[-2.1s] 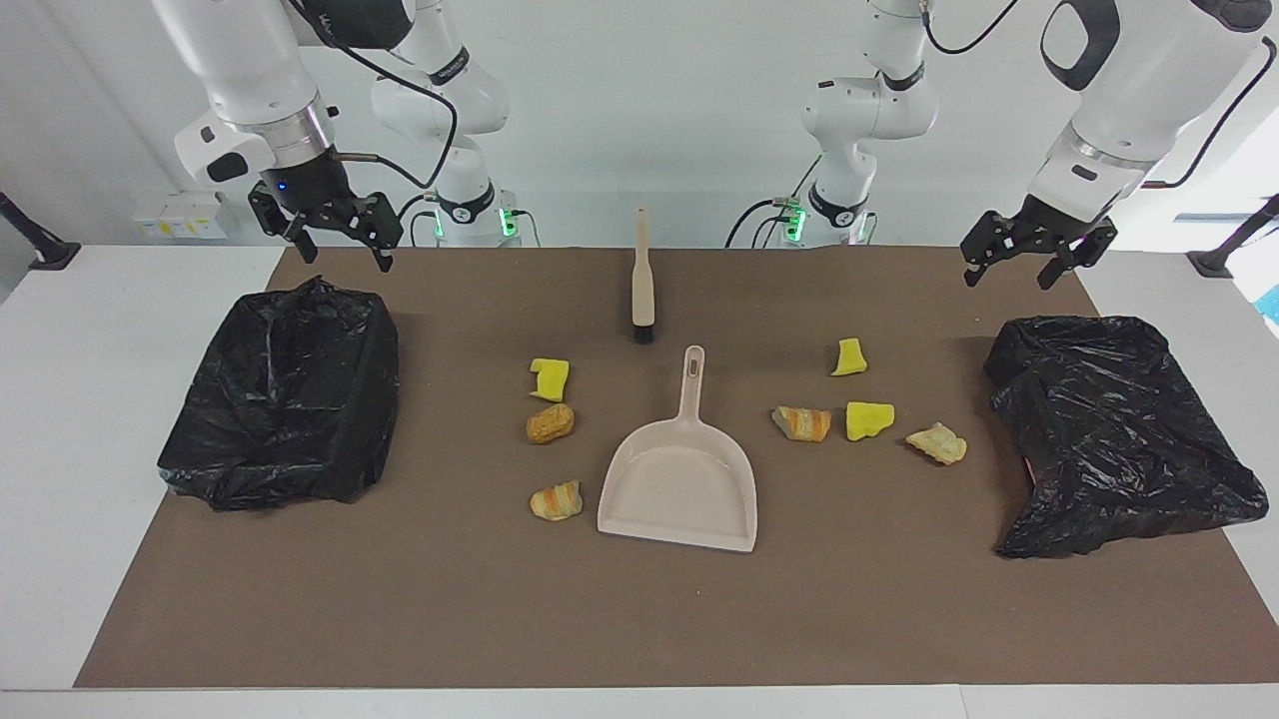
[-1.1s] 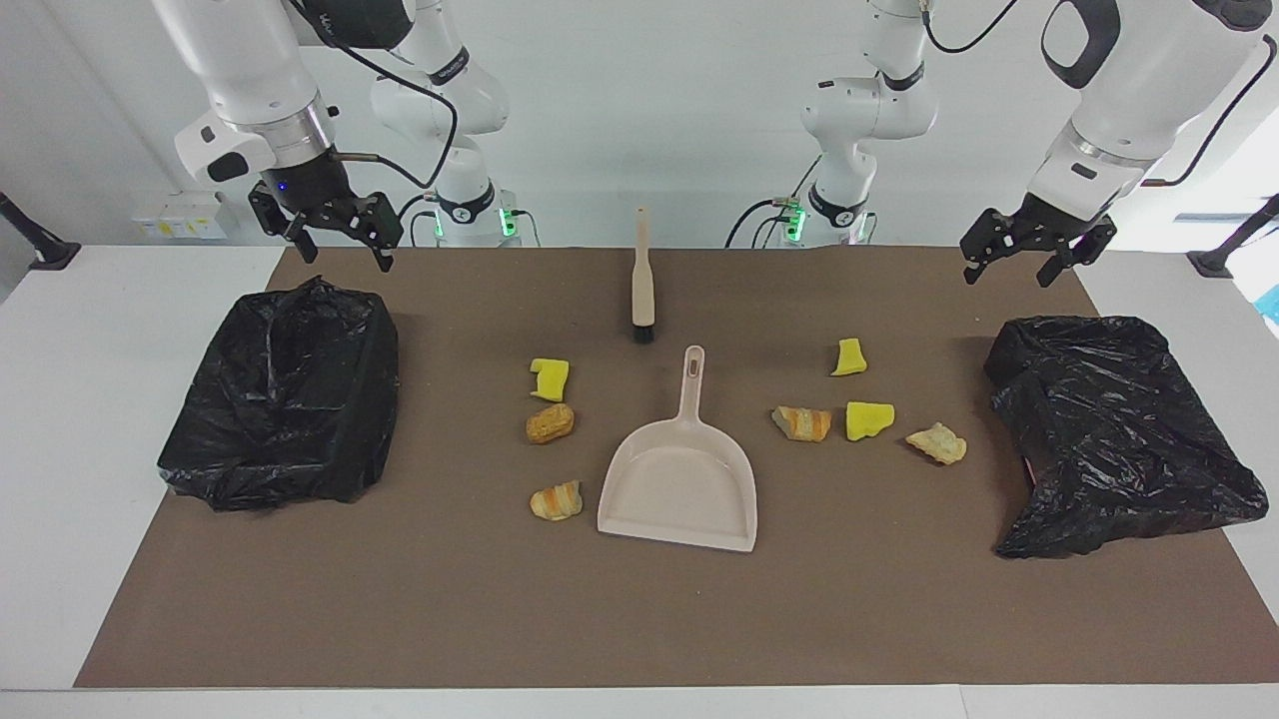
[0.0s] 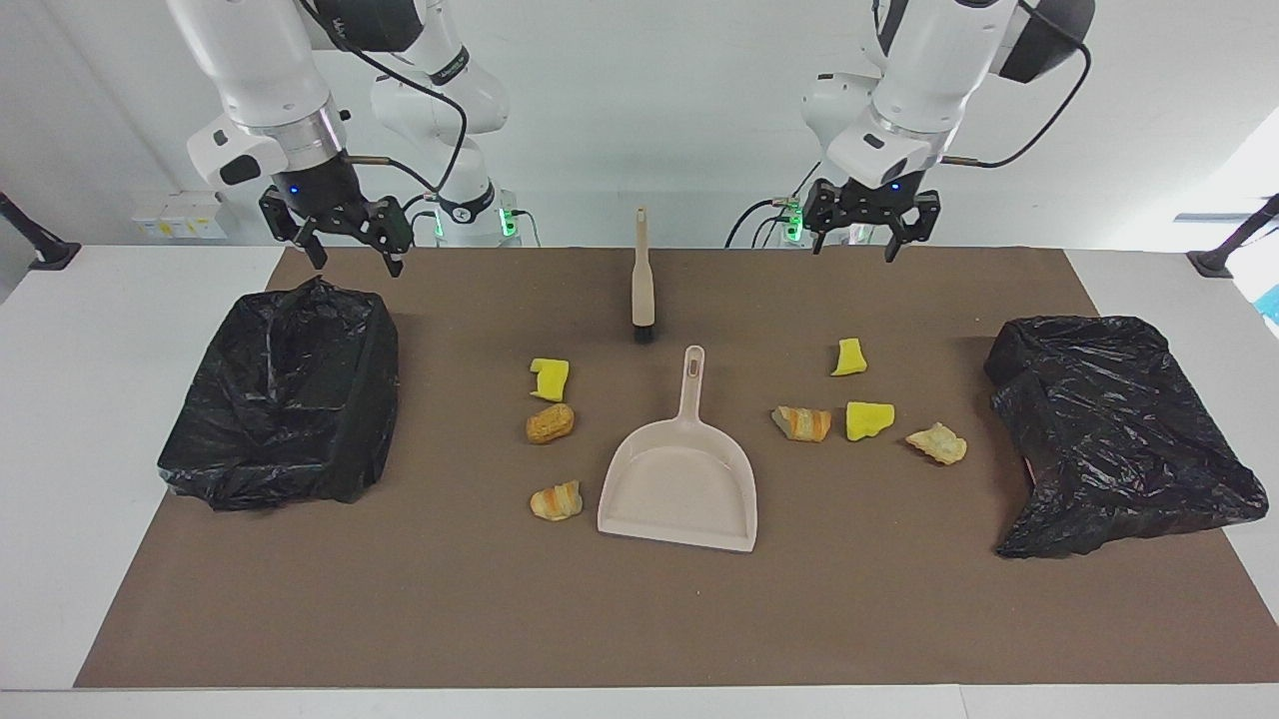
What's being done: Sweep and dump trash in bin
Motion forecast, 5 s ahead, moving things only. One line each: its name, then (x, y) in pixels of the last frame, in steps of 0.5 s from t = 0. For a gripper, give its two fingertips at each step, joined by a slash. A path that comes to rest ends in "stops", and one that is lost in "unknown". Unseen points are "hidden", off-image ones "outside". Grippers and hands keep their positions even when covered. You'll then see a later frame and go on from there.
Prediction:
beige dustpan: (679, 471) (679, 471) (679, 471) (679, 471) (679, 471) (679, 471) (679, 471) (681, 471) (690, 471) (702, 468) (691, 445)
beige hand brush: (642, 286) (642, 286) (642, 286) hidden (642, 286) (641, 284) (639, 282) hidden hidden (715, 285) (783, 310)
robot's left gripper: (817, 249)/(884, 256) (726, 233)/(785, 241) (668, 243)/(719, 251) (629, 243)/(674, 253) (616, 251)/(658, 259) (620, 245)/(658, 251) (642, 250)/(655, 252) (669, 244)/(682, 245) (697, 241)/(710, 242) (717, 241)/(730, 242) (782, 264)/(796, 266)
robot's right gripper: (326, 265)/(395, 273) (422, 332)/(489, 341) (539, 398)/(605, 407) (618, 402)/(680, 411) (666, 382)/(726, 388) (655, 377)/(711, 383) (662, 371)/(712, 374) (677, 373)/(702, 375) (681, 373)/(700, 373) (644, 372)/(663, 365) (594, 379)/(607, 365)

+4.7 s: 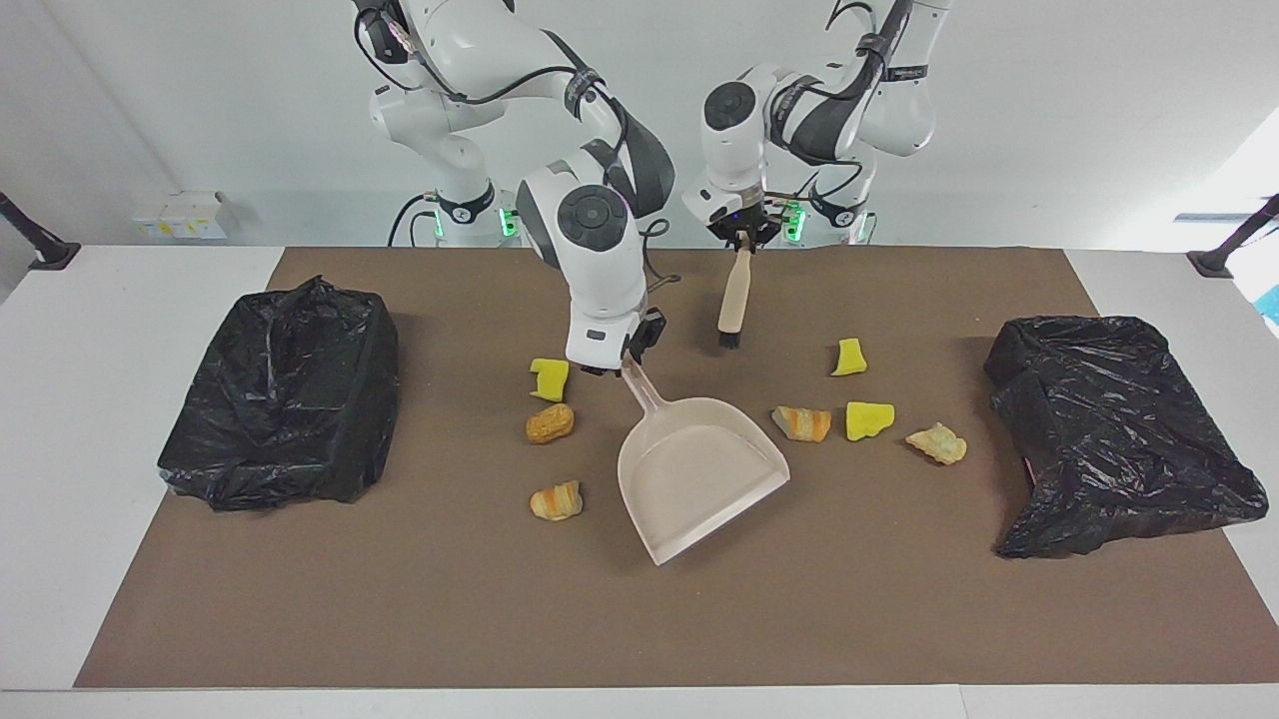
beige dustpan: (695, 461) (688, 432) (680, 414) stops
beige hand brush: (735, 292) (819, 323) (903, 359) (959, 388) (952, 401) (886, 402) (779, 379) (753, 364) (796, 345) (839, 310) (832, 315)
striped croissant piece: (801, 423) (801, 423) (801, 423) (801, 423) (801, 423) (797, 423) (712, 417) (677, 417) stops
yellow sponge piece: (869, 419) (869, 419) (869, 419) (869, 419) (869, 419) (846, 416) (739, 390) (691, 380) stops
pale bread piece: (935, 443) (935, 443) (935, 443) (937, 442) (926, 441) (861, 442) (754, 415) (711, 407) stops
robot's left gripper: (740, 250)/(753, 251) (815, 277)/(829, 278) (892, 321)/(907, 320) (941, 343)/(956, 341) (936, 361)/(951, 359) (865, 361)/(879, 360) (758, 337)/(772, 337) (715, 322)/(728, 322) (762, 316)/(774, 310) (793, 283)/(803, 273) (791, 291)/(801, 283)
robot's right gripper: (616, 373)/(633, 363) (584, 380)/(595, 365) (575, 386)/(579, 369) (579, 391)/(581, 374) stops

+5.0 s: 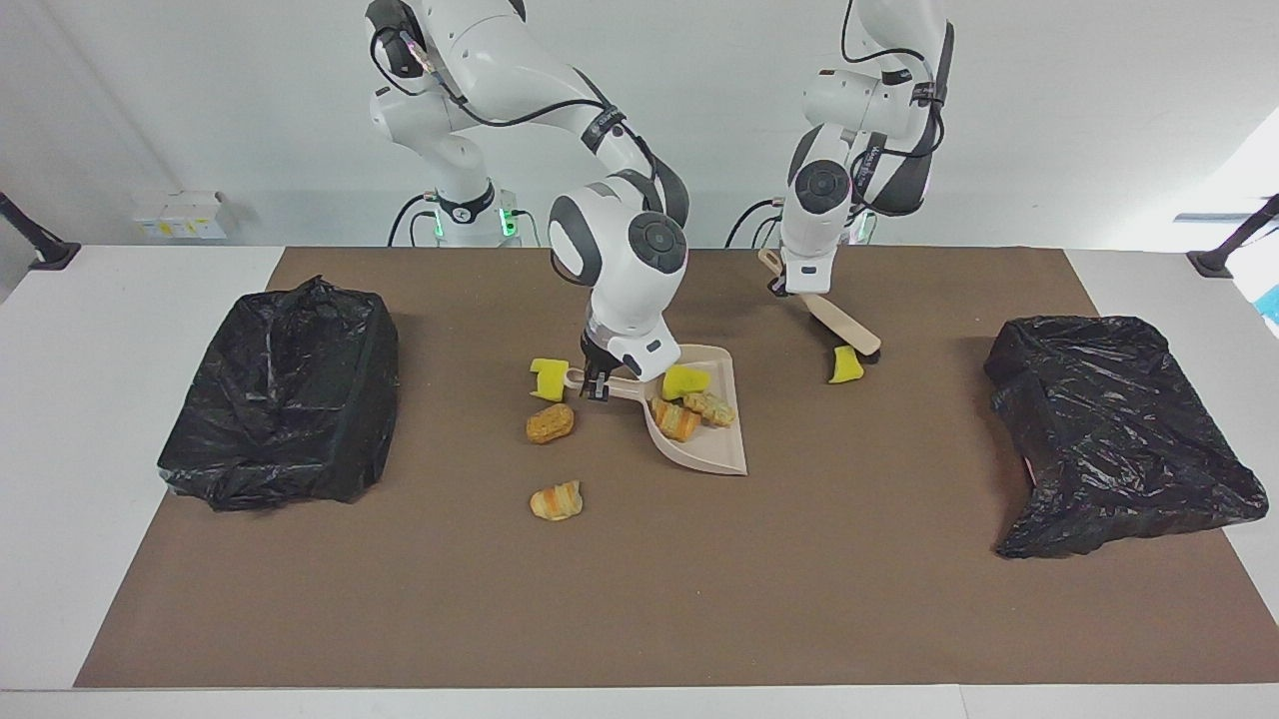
beige dustpan: (683, 405) (685, 405) (685, 405) (685, 405) (681, 410) (675, 417) (676, 419) (677, 417) (677, 414) (671, 414) (661, 422)
beige hand brush: (831, 316) (800, 351) (742, 363) (733, 367) (759, 374) (783, 379) (816, 393) (826, 415) (760, 412) (777, 413) (804, 407)
striped croissant piece: (675, 419) (677, 421) (676, 423) (675, 426) (670, 432) (662, 439) (662, 441) (664, 439) (665, 437) (659, 434) (647, 444)
yellow sponge piece: (685, 382) (685, 382) (679, 382) (677, 384) (674, 389) (669, 394) (670, 397) (671, 395) (671, 392) (665, 392) (653, 402)
pale bread piece: (709, 407) (709, 409) (702, 409) (700, 418) (698, 431) (693, 439) (694, 441) (695, 439) (695, 436) (685, 428) (673, 434)
yellow and green sponge wedge: (845, 365) (802, 413) (744, 435) (725, 444) (734, 447) (747, 444) (757, 460) (758, 467) (719, 458) (705, 450) (695, 456)
robot's left gripper: (790, 293)/(800, 285) (773, 320)/(785, 316) (724, 325)/(738, 324) (715, 321)/(728, 323) (751, 334)/(765, 335) (766, 336)/(780, 337) (800, 345)/(815, 345) (814, 367)/(829, 368) (763, 366)/(777, 370) (782, 364)/(796, 368) (790, 357)/(804, 356)
robot's right gripper: (586, 396)/(587, 379) (587, 397)/(588, 379) (587, 397)/(588, 380) (587, 397)/(588, 380) (584, 399)/(586, 382) (570, 405)/(572, 388) (574, 406)/(577, 388) (576, 406)/(579, 389) (577, 406)/(579, 388) (573, 413)/(574, 395) (558, 433)/(558, 415)

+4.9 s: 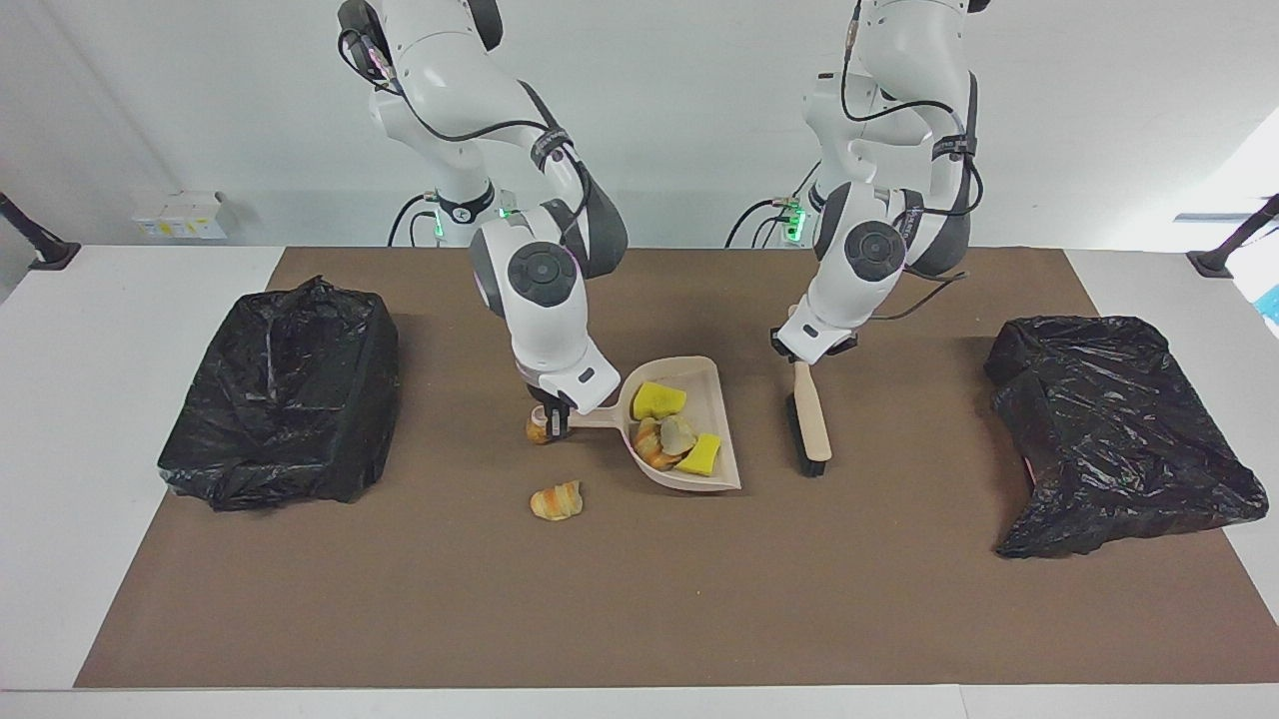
beige dustpan: (665, 421) (627, 427) (514, 375) (393, 315) (307, 310) (258, 316) (247, 330) (252, 333) (259, 320) (243, 293) (227, 278)
beige hand brush: (809, 411) (759, 371) (729, 336) (719, 326) stops
striped croissant piece: (652, 443) (607, 453) (495, 404) (378, 342) (285, 333) (230, 335) (220, 344) (256, 351) (297, 350) stops
yellow sponge piece: (658, 401) (617, 405) (513, 354) (397, 297) (309, 292) (257, 294) (248, 302) (282, 311) (322, 311) (327, 304) (314, 317)
pale bread piece: (677, 433) (631, 441) (519, 386) (399, 322) (309, 318) (260, 327) (257, 343) (290, 357) (324, 359) stops
yellow and green sponge wedge: (699, 455) (657, 463) (542, 411) (421, 342) (329, 341) (276, 351) (269, 369) (293, 389) (320, 394) stops
robot's left gripper: (792, 359)/(807, 359) (742, 327)/(756, 325) (702, 289)/(715, 287) (689, 293)/(718, 289) (722, 336)/(770, 330) (769, 353)/(820, 347) (870, 347)/(926, 345) (929, 332)/(991, 333) (939, 326)/(1002, 329) stops
robot's right gripper: (559, 431)/(559, 413) (507, 441)/(509, 421) (397, 398)/(401, 378) (278, 337)/(282, 319) (167, 309)/(175, 292) (108, 295)/(117, 277) (103, 298)/(113, 280) (129, 278)/(141, 262) (148, 259)/(160, 242) (133, 218)/(147, 202) (110, 189)/(126, 174)

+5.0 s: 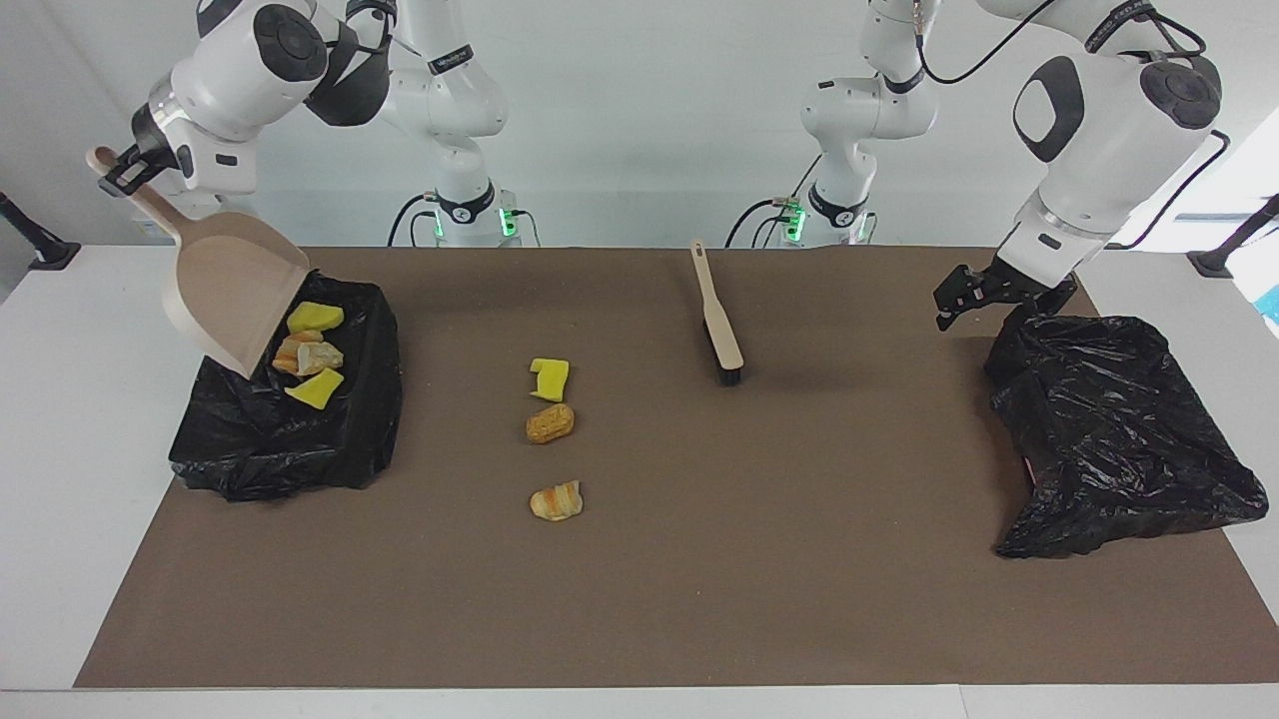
beige dustpan: (226, 278) (314, 323) (404, 382) (505, 466) (619, 526) (691, 520) (730, 512) stops
robot's left gripper: (945, 325)/(1008, 327) (946, 325)/(1008, 327) (948, 325)/(1010, 327) (948, 325)/(1010, 327) (948, 325)/(1010, 327) (948, 325)/(1010, 327) (945, 325)/(1007, 327) (929, 331)/(992, 334) (883, 370)/(945, 374) (826, 421)/(885, 422) (799, 434)/(857, 432)
robot's right gripper: (109, 188)/(124, 173) (158, 223)/(173, 208) (306, 282)/(325, 271) (428, 354)/(451, 346) (574, 399)/(596, 395) (679, 403)/(699, 402) (707, 403)/(727, 402) (719, 405)/(739, 404) (713, 401)/(752, 399) (700, 346)/(757, 341) (677, 293)/(732, 288)

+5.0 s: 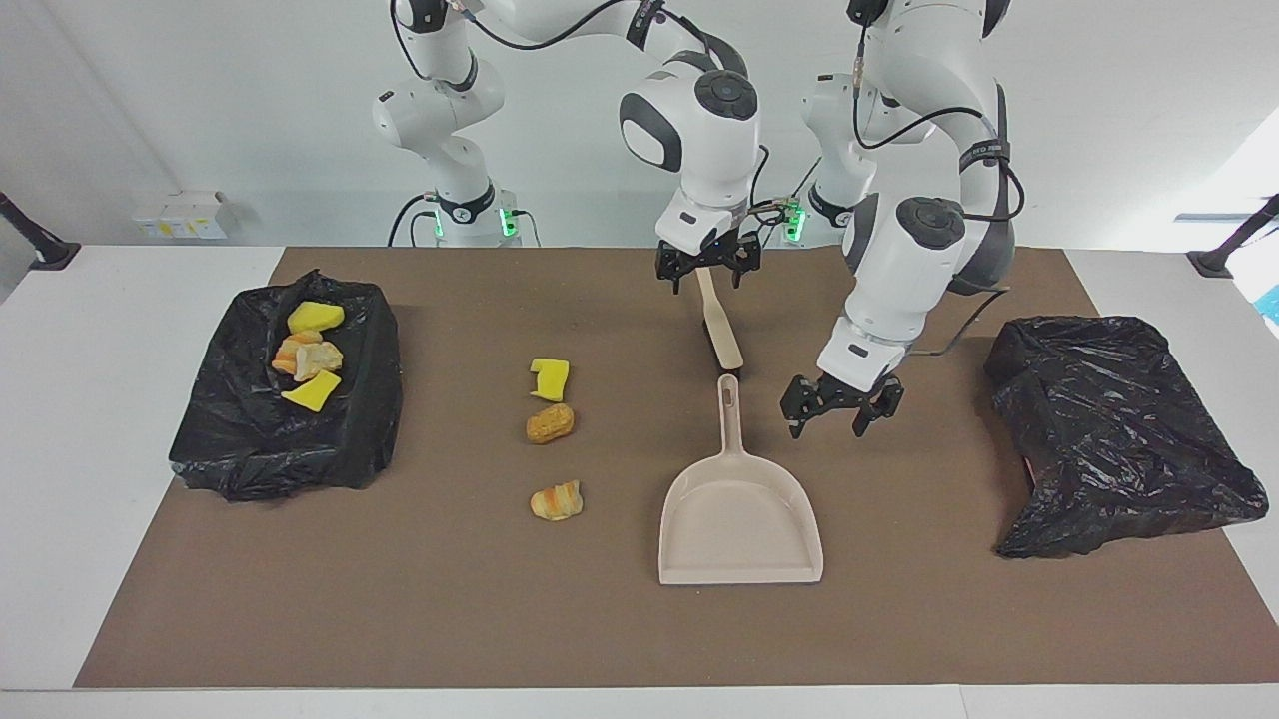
beige dustpan: (739, 511) (739, 511) (739, 511) (739, 511) (739, 511) (739, 511) (744, 516) (759, 528) (771, 511) (760, 464) (722, 423)
beige hand brush: (719, 326) (719, 326) (719, 326) (719, 326) (719, 326) (712, 314) (685, 302) (613, 307) (545, 347) (512, 352) (528, 359)
robot's left gripper: (797, 434)/(855, 432) (740, 419)/(797, 422) (715, 408)/(771, 413) (713, 407)/(768, 411) (712, 406)/(765, 411) (714, 405)/(751, 408) (723, 410)/(748, 411) (751, 426)/(770, 428) (811, 411)/(829, 419) (841, 388)/(854, 402) (808, 369)/(816, 384)
robot's right gripper: (678, 292)/(733, 286) (676, 281)/(728, 273) (676, 267)/(723, 259) (675, 262)/(720, 254) (684, 265)/(714, 259) (693, 264)/(706, 262) (678, 241)/(692, 240) (621, 239)/(635, 240) (564, 280)/(578, 284) (532, 278)/(546, 283) (544, 288)/(558, 292)

